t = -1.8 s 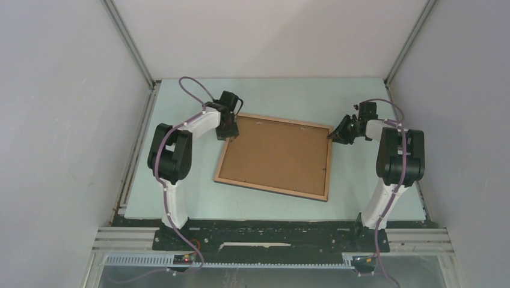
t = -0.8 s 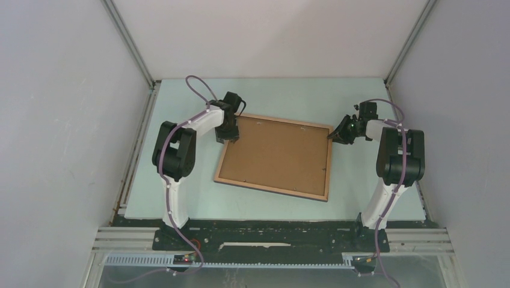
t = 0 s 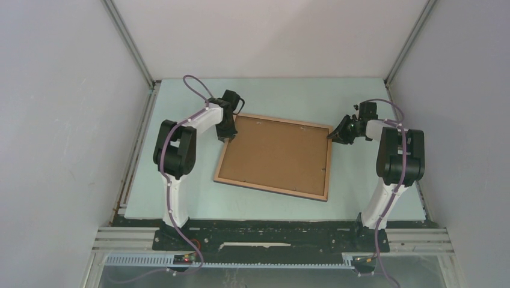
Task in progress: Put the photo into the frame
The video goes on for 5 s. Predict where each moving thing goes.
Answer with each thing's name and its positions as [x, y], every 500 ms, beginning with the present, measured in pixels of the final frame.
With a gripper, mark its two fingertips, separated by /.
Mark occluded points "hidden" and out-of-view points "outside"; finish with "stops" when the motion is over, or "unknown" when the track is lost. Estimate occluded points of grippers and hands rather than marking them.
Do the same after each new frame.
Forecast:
robot's left gripper: [225, 141]/[229, 140] [222, 146]/[229, 144] [225, 157]/[237, 152] [237, 178]/[249, 173] [229, 173]/[244, 168] [225, 168]/[240, 164] [222, 170]/[237, 167] [218, 172]/[235, 168] [223, 163]/[240, 160] [232, 158]/[244, 156] [231, 160]/[244, 158]
robot's right gripper: [329, 138]/[331, 139] [327, 138]/[329, 140] [319, 126]/[325, 129] [297, 102]/[311, 105] [317, 148]/[333, 151] [314, 171]/[326, 180] [315, 175]/[316, 176] [321, 165]/[321, 165] [320, 147]/[320, 147] stops

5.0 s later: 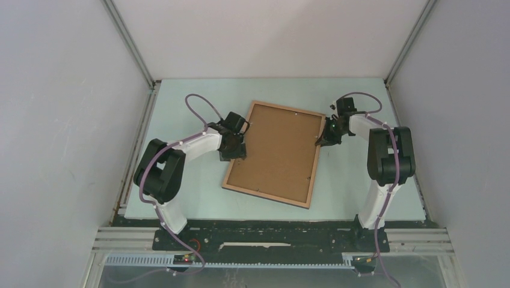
robot's left gripper: [231, 160]/[243, 158] [228, 162]/[240, 161] [230, 162]/[237, 162] [228, 162]/[235, 161] [226, 161]/[233, 159] [228, 165]/[235, 162] [231, 169]/[244, 165] [223, 159]/[240, 156] [232, 166]/[247, 162] [235, 152]/[252, 148] [234, 135]/[252, 132]

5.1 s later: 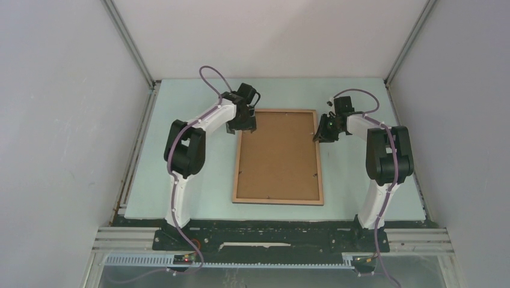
robot's left gripper: [235, 133]/[251, 132] [236, 136]/[247, 135] [237, 134]/[246, 133] [238, 132]/[244, 131] [237, 132]/[244, 131] [233, 133]/[243, 132] [234, 133]/[242, 132] [233, 133]/[240, 133] [230, 132]/[236, 132] [227, 136]/[238, 136] [223, 136]/[235, 135]

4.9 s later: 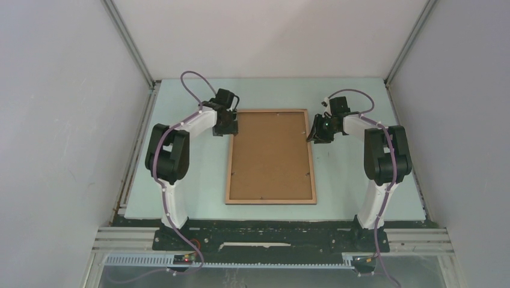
picture frame with photo: [270, 156] [270, 156] [270, 156] [269, 155] [270, 155] [276, 154] [282, 153] [292, 152] [287, 153] stops
robot's left gripper: [223, 135]/[235, 134] [223, 137]/[236, 135] [224, 135]/[236, 134] [229, 134]/[235, 133] [229, 133]/[230, 133] [217, 141]/[231, 139] [230, 158]/[244, 153] [266, 179]/[279, 175] [261, 185]/[276, 184] [217, 154]/[235, 149] [224, 166]/[241, 161]
robot's right gripper: [308, 140]/[314, 142] [308, 140]/[313, 142] [308, 140]/[313, 142] [308, 140]/[313, 141] [308, 140]/[312, 141] [305, 140]/[314, 142] [300, 142]/[308, 143] [302, 120]/[311, 121] [291, 113]/[301, 114] [312, 131]/[322, 132] [326, 162]/[336, 164]

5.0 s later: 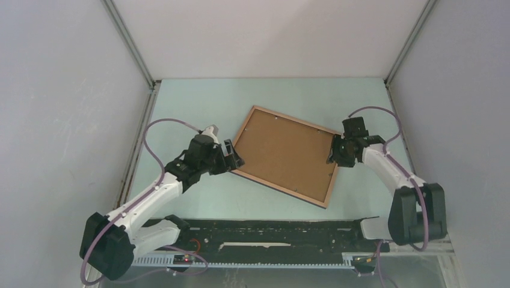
robot's left gripper: [226, 166]/[243, 162] [225, 164]/[241, 160] [209, 163]/[229, 159] [200, 162]/[220, 156] [198, 164]/[216, 154] [230, 176]/[241, 162] [243, 172]/[251, 156] [251, 169]/[255, 163] [255, 158]/[255, 157] [249, 158]/[249, 157] [245, 155]/[246, 155]
robot's right gripper: [327, 162]/[337, 164] [301, 169]/[312, 167] [281, 188]/[289, 182] [279, 191]/[284, 186] [278, 189]/[281, 186] [272, 178]/[275, 177] [272, 177]/[275, 176] [270, 173]/[272, 171] [269, 170]/[272, 168] [268, 185]/[283, 171] [269, 182]/[280, 170]

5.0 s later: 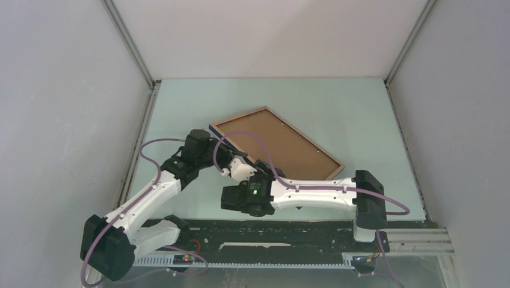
picture frame with photo: [280, 150] [275, 149] [273, 144] [278, 133] [288, 122] [274, 129] [264, 137] [264, 142] [264, 142] [262, 141] [250, 144]
robot's left gripper: [245, 155]/[245, 155] [244, 152]/[244, 151] [214, 130]/[221, 115] [158, 132]/[169, 120] [180, 131]/[194, 118] [182, 130]/[196, 118] [210, 154]/[229, 144] [220, 173]/[238, 165] [222, 177]/[240, 170] [237, 186]/[258, 184] [253, 195]/[274, 195]
robot's right gripper: [270, 182]/[280, 170] [274, 172]/[275, 171] [285, 158]/[285, 158] [291, 138]/[291, 138] [315, 105]/[315, 105] [309, 128]/[309, 128] [306, 141]/[306, 141] [313, 145]/[318, 147] [300, 144]/[308, 147] [294, 136]/[302, 139] [282, 126]/[289, 127]

